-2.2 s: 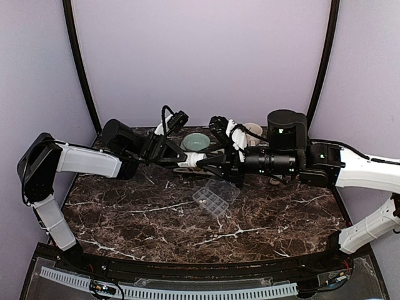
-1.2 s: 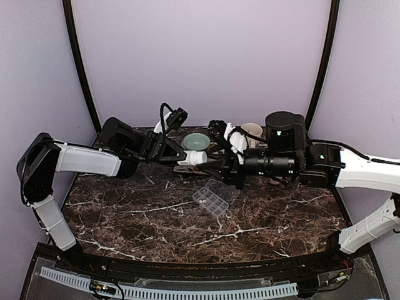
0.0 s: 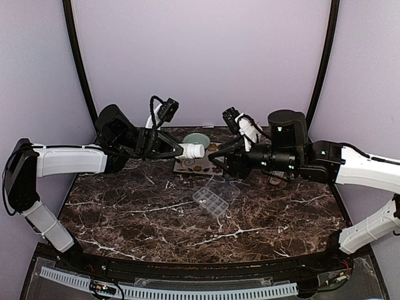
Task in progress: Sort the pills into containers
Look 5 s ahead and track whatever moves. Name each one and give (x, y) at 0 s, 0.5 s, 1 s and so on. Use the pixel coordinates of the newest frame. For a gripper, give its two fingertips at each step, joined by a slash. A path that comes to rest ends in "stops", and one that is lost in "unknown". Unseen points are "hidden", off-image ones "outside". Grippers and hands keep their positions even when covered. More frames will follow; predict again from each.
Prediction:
white bottle cap: (200, 151) (201, 150) (202, 151) (204, 149) (204, 149) (205, 150) (205, 150) (204, 148) (206, 150) (216, 157) (231, 159)
robot's left gripper: (189, 153)/(182, 152) (189, 151)/(184, 152) (190, 152)/(185, 154) (192, 150)/(187, 151) (195, 151)/(191, 152) (195, 151)/(191, 152) (195, 152)/(191, 153) (194, 149)/(190, 150) (194, 151)/(189, 150) (192, 151)/(187, 150) (187, 156)/(184, 157)
robot's right gripper: (210, 156)/(219, 147) (227, 129)/(233, 134) (221, 132)/(225, 142) (212, 142)/(216, 153) (208, 146)/(211, 156) (205, 143)/(208, 153) (203, 147)/(206, 154) (201, 146)/(204, 148) (205, 151)/(208, 148) (212, 159)/(215, 155) (228, 160)/(232, 156)

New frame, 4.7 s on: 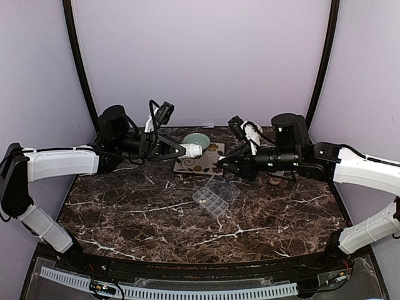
white pill bottle: (189, 151) (188, 164) (189, 177) (194, 188) (195, 195) (197, 202) (199, 201) (200, 202) (200, 202) (201, 200) (202, 198)
white bottle cap: (222, 161) (239, 157) (248, 158) (250, 159) stops
robot's left gripper: (188, 152)/(184, 152) (186, 164)/(184, 166) (187, 177)/(187, 179) (191, 189)/(193, 191) (192, 195)/(195, 197) (194, 203)/(197, 204) (196, 202)/(200, 204) (196, 202)/(200, 203) (196, 203)/(201, 205) (196, 203)/(201, 204) (198, 200)/(203, 201)
robot's right gripper: (219, 163)/(222, 159) (236, 158)/(240, 155) (244, 160)/(249, 157) (247, 161)/(252, 158) stops

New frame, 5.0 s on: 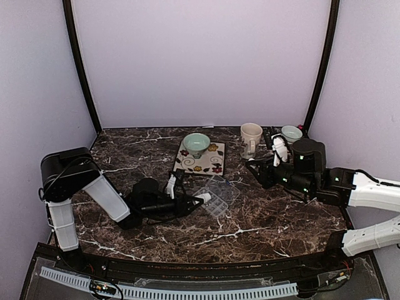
white pill bottle: (202, 198) (202, 197) (199, 187) (201, 183) (200, 181) (199, 181) (198, 180) (198, 180) (198, 179) stops
white bottle cap: (251, 161) (245, 167) (234, 170) (223, 171) (215, 176) (213, 179) (210, 179) (209, 178) (208, 177) stops
robot's left gripper: (198, 200)/(203, 201) (198, 200)/(201, 202) (196, 188)/(195, 189) (200, 185)/(197, 184) (200, 183)/(196, 181) (199, 184)/(194, 182) (199, 182)/(195, 180) (199, 182)/(195, 180) (198, 182)/(194, 180) stops
robot's right gripper: (247, 163)/(253, 161) (243, 167)/(249, 164) (230, 173)/(234, 170) (219, 175)/(222, 171) (212, 180)/(215, 176) (211, 182)/(213, 178) (209, 183)/(211, 179) (208, 180)/(211, 176) (206, 180)/(209, 176) stops

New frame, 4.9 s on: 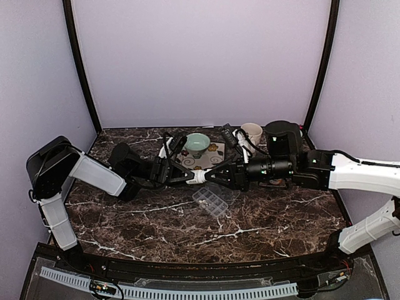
robot's left gripper: (198, 179)/(193, 177) (198, 179)/(193, 177) (198, 177)/(193, 175) (198, 178)/(193, 175) (198, 177)/(193, 175) (198, 177)/(193, 175) (199, 178)/(194, 175) (199, 179)/(194, 177) (199, 177)/(193, 175) (199, 175)/(192, 174) (197, 171)/(192, 172)
robot's right gripper: (206, 177)/(208, 173) (206, 177)/(209, 173) (207, 178)/(209, 174) (206, 178)/(209, 174) (206, 177)/(209, 173) (206, 175)/(209, 172) (206, 175)/(209, 171) (206, 176)/(208, 172) (205, 174)/(207, 170) (202, 173)/(205, 170) (201, 170)/(204, 167)

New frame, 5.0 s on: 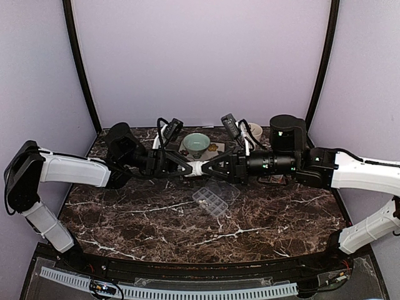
white pill bottle: (195, 169) (196, 166) (197, 162) (198, 161) (200, 160) (200, 160) (203, 156) (202, 150) (199, 144) (197, 141) (189, 145)
white bottle cap: (205, 167) (205, 164) (206, 159) (207, 156) (208, 152) (209, 152) (211, 147) (210, 141) (206, 134) (203, 132) (196, 136)
robot's left gripper: (197, 171)/(192, 172) (199, 167)/(196, 169) (199, 163)/(196, 166) (201, 161)/(197, 162) (204, 164)/(198, 164) (204, 167)/(196, 166) (207, 160)/(198, 157) (207, 158)/(198, 156) (203, 148)/(199, 150) (201, 141)/(204, 147) (190, 144)/(197, 152)
robot's right gripper: (201, 170)/(204, 167) (201, 166)/(205, 164) (202, 161)/(205, 160) (202, 152)/(204, 152) (205, 151)/(206, 149) (205, 155)/(205, 152) (210, 148)/(209, 144) (208, 144)/(208, 140) (201, 134)/(203, 133) (199, 130)/(203, 131) (191, 135)/(196, 138)

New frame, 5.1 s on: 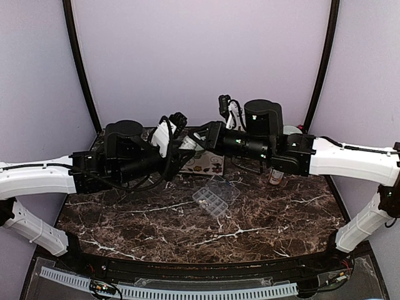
white pill bottle: (188, 146) (187, 145) (189, 145) (189, 145) (188, 139) (187, 134) (183, 130) (196, 148) (197, 153) (196, 157) (196, 159)
white bottle cap: (194, 137) (195, 137) (196, 136) (197, 136) (195, 130) (193, 126) (189, 123) (203, 140) (204, 146) (204, 150) (204, 152)
robot's left gripper: (187, 145)/(195, 152) (187, 145)/(195, 152) (188, 143)/(196, 152) (189, 144)/(196, 152) (187, 139)/(195, 147) (181, 132)/(189, 138) (181, 132)/(186, 138) (196, 153)/(194, 158) (197, 160)/(192, 163) (197, 164)/(192, 167) (198, 166)/(192, 169)
robot's right gripper: (189, 136)/(194, 138) (188, 135)/(196, 138) (187, 135)/(197, 139) (187, 135)/(200, 138) (184, 141)/(199, 142) (187, 149)/(202, 147) (210, 151)/(224, 145) (222, 149)/(233, 139) (213, 158)/(222, 147) (205, 159)/(214, 147) (200, 156)/(209, 144)

